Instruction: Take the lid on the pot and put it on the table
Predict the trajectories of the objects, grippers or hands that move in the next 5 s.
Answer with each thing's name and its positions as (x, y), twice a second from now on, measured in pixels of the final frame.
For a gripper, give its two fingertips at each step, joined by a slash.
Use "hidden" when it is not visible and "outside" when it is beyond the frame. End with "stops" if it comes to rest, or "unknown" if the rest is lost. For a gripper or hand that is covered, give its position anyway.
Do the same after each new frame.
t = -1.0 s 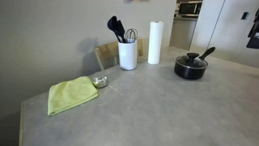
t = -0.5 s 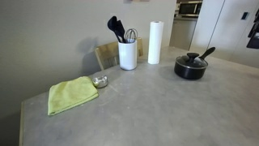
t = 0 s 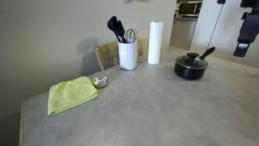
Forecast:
gripper: (241, 46)/(238, 55) (223, 54)/(217, 62) (218, 51)/(213, 59) (202, 37)/(204, 44) (194, 39)/(198, 45) (192, 42)/(192, 49) (191, 46)/(190, 52) (192, 50)/(192, 57) (196, 53)/(196, 58) stops

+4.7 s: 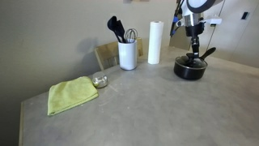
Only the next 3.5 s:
glass lid with black knob: (191, 61) (190, 56) (188, 64) (186, 74) (182, 83) (177, 91) (179, 93) (181, 95)
gripper: (197, 56)/(197, 58) (194, 50)/(194, 52) (190, 45)/(190, 47) (190, 64)/(191, 67) (179, 78)/(178, 82) (179, 83)/(177, 88) (182, 88)/(179, 93) (187, 89)/(184, 93)

